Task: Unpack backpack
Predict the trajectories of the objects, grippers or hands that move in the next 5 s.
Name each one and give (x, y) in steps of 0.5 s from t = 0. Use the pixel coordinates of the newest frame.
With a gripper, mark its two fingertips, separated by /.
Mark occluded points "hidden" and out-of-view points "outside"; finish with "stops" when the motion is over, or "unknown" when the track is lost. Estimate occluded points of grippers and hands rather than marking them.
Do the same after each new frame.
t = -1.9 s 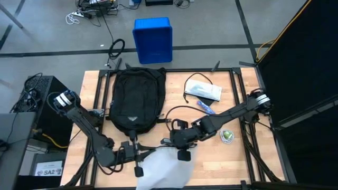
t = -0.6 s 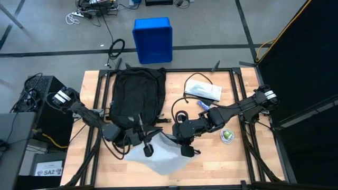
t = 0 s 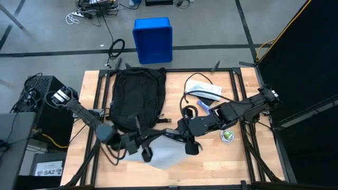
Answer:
white mesh zipper pouch: (158, 149) (157, 132) (161, 130) (164, 135) (166, 138) (166, 144) (165, 152) (164, 159) (166, 163) stops
gray stapler: (171, 132) (170, 131) (167, 124) (156, 116) (150, 104) (152, 112) (155, 125) (158, 135) (159, 134) (166, 127) (179, 114)
robot's left gripper: (163, 132)/(163, 132) (141, 147)/(141, 147) (140, 137)/(140, 137) (142, 140)/(142, 140) (143, 139)/(143, 139) (143, 138)/(143, 138) (143, 137)/(143, 137) (142, 135)/(143, 138) (134, 138)/(135, 146) (136, 149)/(136, 154) (136, 148)/(137, 153)
robot's right gripper: (174, 137)/(173, 134) (174, 135)/(174, 133) (172, 130)/(172, 127) (158, 121)/(158, 118) (151, 105)/(151, 102) (156, 115)/(156, 113) (161, 135)/(161, 133) (162, 139)/(162, 137) (163, 138)/(163, 136) (170, 130)/(170, 128) (182, 120)/(183, 118)

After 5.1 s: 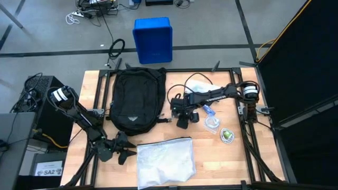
robot's left gripper: (136, 148)/(137, 153) (136, 148)/(137, 153) (136, 148)/(137, 153) (136, 147)/(137, 153) (136, 147)/(137, 153) (136, 148)/(137, 153) (139, 149)/(138, 156) (132, 142)/(130, 150) (133, 146)/(131, 153) stops
robot's right gripper: (182, 119)/(182, 117) (180, 120)/(181, 112) (178, 138)/(177, 132) (179, 143)/(179, 137) (180, 148)/(179, 143) (178, 145)/(178, 145) (174, 136)/(174, 136) (173, 131)/(173, 131) (168, 143)/(167, 137) (173, 152)/(171, 140) (175, 147)/(174, 142)

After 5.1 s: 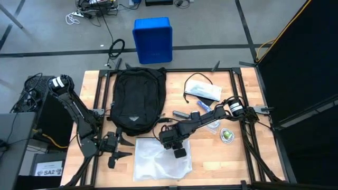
white mesh zipper pouch: (162, 159) (163, 153) (164, 150) (163, 142) (163, 141) stops
robot's left gripper: (134, 146)/(133, 153) (134, 145)/(133, 152) (134, 143)/(134, 150) (134, 137)/(134, 144) (133, 130)/(135, 137) (132, 125)/(135, 132) (132, 126)/(134, 133) (132, 127)/(132, 136) (133, 125)/(132, 133) (135, 122)/(136, 129) (137, 122)/(137, 128)
robot's right gripper: (175, 145)/(174, 143) (171, 134)/(171, 134) (170, 131)/(170, 131) (173, 124)/(173, 124) stops

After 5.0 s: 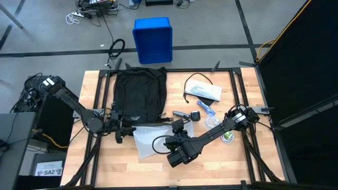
white mesh zipper pouch: (163, 139) (162, 137) (161, 135) (161, 134) (162, 140) (159, 139) (157, 138) (158, 141) (158, 141) (157, 140) (156, 135)
robot's left gripper: (137, 122)/(137, 128) (140, 125)/(140, 127) (142, 128)/(142, 128) (145, 126)/(145, 126) (151, 138)/(151, 138) (145, 134)/(145, 134) (135, 128)/(136, 131) (130, 138)/(131, 146) (130, 137)/(131, 145) (133, 136)/(135, 144) (140, 136)/(140, 137)
robot's right gripper: (173, 123)/(173, 123) (173, 121)/(173, 121) (172, 120)/(172, 120) (170, 122)/(170, 122) (171, 128)/(171, 128) (170, 125)/(170, 125) (171, 127)/(171, 127) (171, 128)/(171, 128) (170, 129)/(170, 129) (170, 129)/(170, 129) (168, 126)/(168, 126)

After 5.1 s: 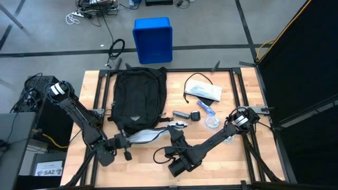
robot's left gripper: (141, 136)/(141, 136) (142, 135)/(142, 135) (143, 137)/(143, 137) (143, 137)/(143, 137) (141, 137)/(141, 137) (135, 139)/(135, 139) stops
robot's right gripper: (168, 125)/(168, 125) (166, 135)/(166, 134) (168, 137)/(169, 130) (176, 138)/(178, 129) (186, 141)/(187, 134) (189, 126)/(191, 118) (189, 109)/(191, 102) (181, 114)/(183, 106) (184, 120)/(185, 113) (185, 119)/(186, 112) (189, 117)/(191, 111)

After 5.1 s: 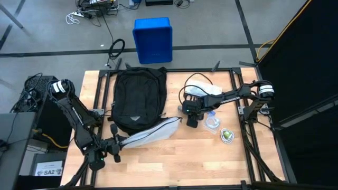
gray stapler: (186, 110) (185, 101) (161, 106) (139, 126) (137, 141) (136, 129) (138, 132) (141, 136) (144, 138) (148, 137) (149, 137)
robot's right gripper: (189, 116)/(190, 112) (188, 105)/(189, 103) (162, 110)/(162, 107) (140, 129)/(139, 126) (138, 144)/(137, 141) (136, 133)/(135, 131) (136, 140)/(135, 137) (138, 140)/(137, 137) (146, 140)/(145, 138) (154, 133)/(153, 131) (151, 139)/(149, 128)

